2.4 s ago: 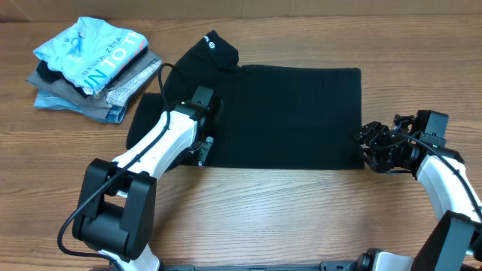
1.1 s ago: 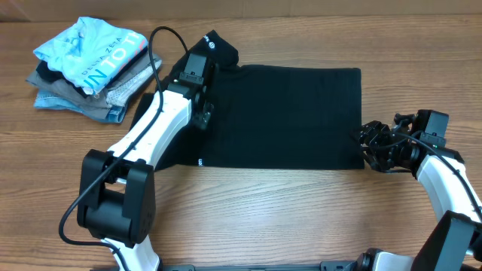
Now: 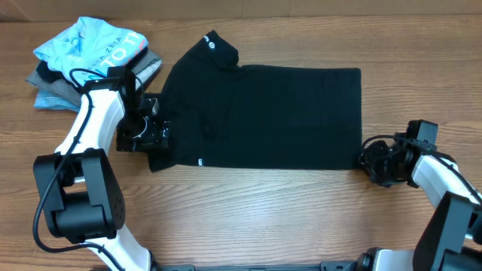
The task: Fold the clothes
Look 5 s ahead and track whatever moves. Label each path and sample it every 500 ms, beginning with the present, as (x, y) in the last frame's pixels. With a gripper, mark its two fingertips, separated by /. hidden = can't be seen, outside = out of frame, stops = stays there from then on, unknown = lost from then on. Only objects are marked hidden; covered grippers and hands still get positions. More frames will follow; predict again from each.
robot's left gripper: (142, 150)/(172, 146) (142, 149)/(171, 146) (141, 143)/(166, 142) (155, 147)/(155, 147) (148, 128)/(150, 128) (132, 134)/(159, 134) (163, 103)/(181, 104) (212, 126)/(224, 130) (219, 116)/(223, 117) (204, 118)/(221, 121) (173, 126)/(191, 128)
robot's right gripper: (355, 157)/(363, 168) (354, 167)/(354, 167) (358, 166)/(358, 166) (360, 167)/(360, 167) (367, 168)/(367, 168) (370, 163)/(377, 171) (378, 112)/(389, 124) (369, 126)/(380, 137) (370, 126)/(381, 138) (377, 139)/(389, 152) (358, 158)/(370, 172)

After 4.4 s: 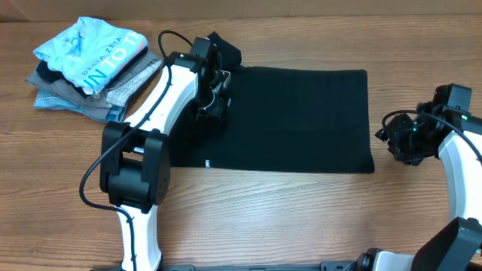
black T-shirt: (258, 116) (258, 116) (258, 116) (258, 116) (258, 116) (257, 125) (257, 142) (258, 153) stops
robot's left gripper: (208, 115)/(225, 119) (175, 125)/(193, 126) (169, 141)/(186, 142) (164, 164)/(183, 159) (161, 168)/(180, 161) (166, 166)/(167, 166) (164, 199)/(164, 199) (154, 204)/(168, 200) (151, 157)/(187, 148) (169, 74)/(201, 78) (190, 65)/(218, 75)
robot's right gripper: (376, 136)/(388, 149) (360, 157)/(372, 171) (356, 161)/(368, 176) (360, 165)/(361, 167) (359, 167)/(359, 168) (359, 172)/(359, 173) (370, 189)/(370, 189) (370, 197)/(376, 205) (396, 132)/(409, 149) (396, 113)/(409, 131) (395, 114)/(408, 132)

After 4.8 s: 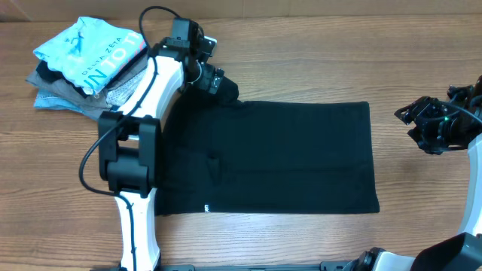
black T-shirt: (258, 154) (258, 154) (258, 154) (258, 153) (258, 154) (258, 155) (258, 155) (258, 155) (260, 158) (261, 168) (261, 174)
robot's left gripper: (189, 73)/(218, 82) (197, 67)/(218, 75) (205, 76)/(207, 76) (201, 62)/(203, 62) (208, 74)/(210, 74) (207, 78)/(208, 78) (205, 81)/(206, 81) (201, 82)/(202, 83) (190, 96)/(191, 97) (184, 124)/(186, 124) (181, 152)/(183, 152)
robot's right gripper: (395, 114)/(408, 132) (395, 116)/(408, 134) (404, 102)/(418, 118) (385, 80)/(400, 92) (357, 100)/(371, 110) (357, 107)/(365, 112) (361, 105)/(367, 107) (370, 108)/(370, 108) (375, 111)/(375, 111) (372, 136)/(372, 136) (378, 155)/(378, 155)

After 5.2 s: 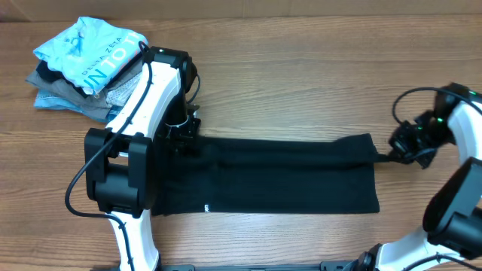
robot's left gripper: (179, 156)/(181, 156) (176, 159)/(179, 160) (174, 175)/(176, 175) (169, 169)/(182, 171) (175, 158)/(193, 160) (175, 166)/(192, 168) (175, 164)/(193, 166) (175, 164)/(193, 166) (172, 165)/(195, 168) (180, 155)/(205, 158) (206, 180)/(206, 180)
robot's right gripper: (388, 159)/(388, 159) (392, 165)/(392, 165) (383, 180)/(384, 181) (378, 169)/(389, 179) (362, 159)/(372, 168) (365, 169)/(373, 177) (366, 177)/(368, 178) (378, 185)/(378, 185) (377, 178)/(393, 194) (375, 153)/(390, 169) (376, 151)/(391, 166)

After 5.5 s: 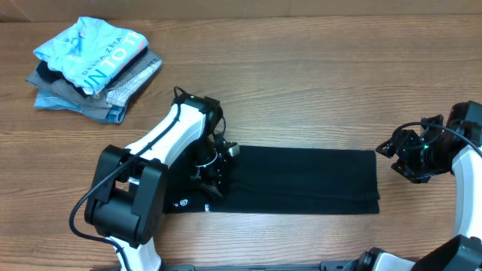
robot's left gripper: (222, 193)/(222, 193) (203, 175)/(203, 175) (199, 201)/(199, 201) (205, 192)/(206, 192) (193, 200)/(193, 200) (157, 152)/(173, 150) (163, 159)/(174, 158) (169, 158)/(169, 158) (161, 153)/(174, 152) (170, 163)/(170, 163) (168, 158)/(168, 158)

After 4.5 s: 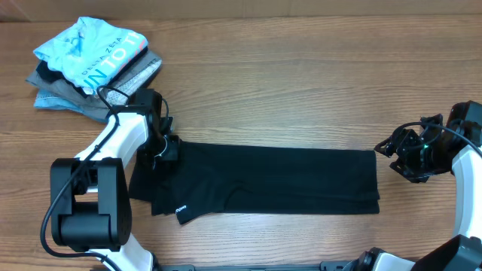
black T-shirt: (253, 179) (253, 180) (253, 179) (251, 177) (251, 178) (252, 180) (247, 180) (242, 180) (239, 178) (231, 175) (240, 171)
robot's left gripper: (170, 163)/(170, 163) (168, 158)/(168, 158) (167, 149)/(167, 149) (155, 145)/(175, 143) (165, 158)/(184, 155) (177, 184)/(182, 183) (169, 188)/(180, 186) (157, 185)/(169, 180) (152, 182)/(164, 177) (139, 179)/(159, 170) (126, 137)/(149, 129)
robot's right gripper: (375, 149)/(390, 164) (375, 149)/(390, 164) (375, 149)/(390, 164) (375, 148)/(390, 164) (377, 150)/(392, 165) (372, 155)/(382, 165) (368, 157)/(381, 169) (354, 155)/(362, 164) (355, 157)/(357, 159) (354, 155)/(360, 161) (340, 168)/(342, 170)

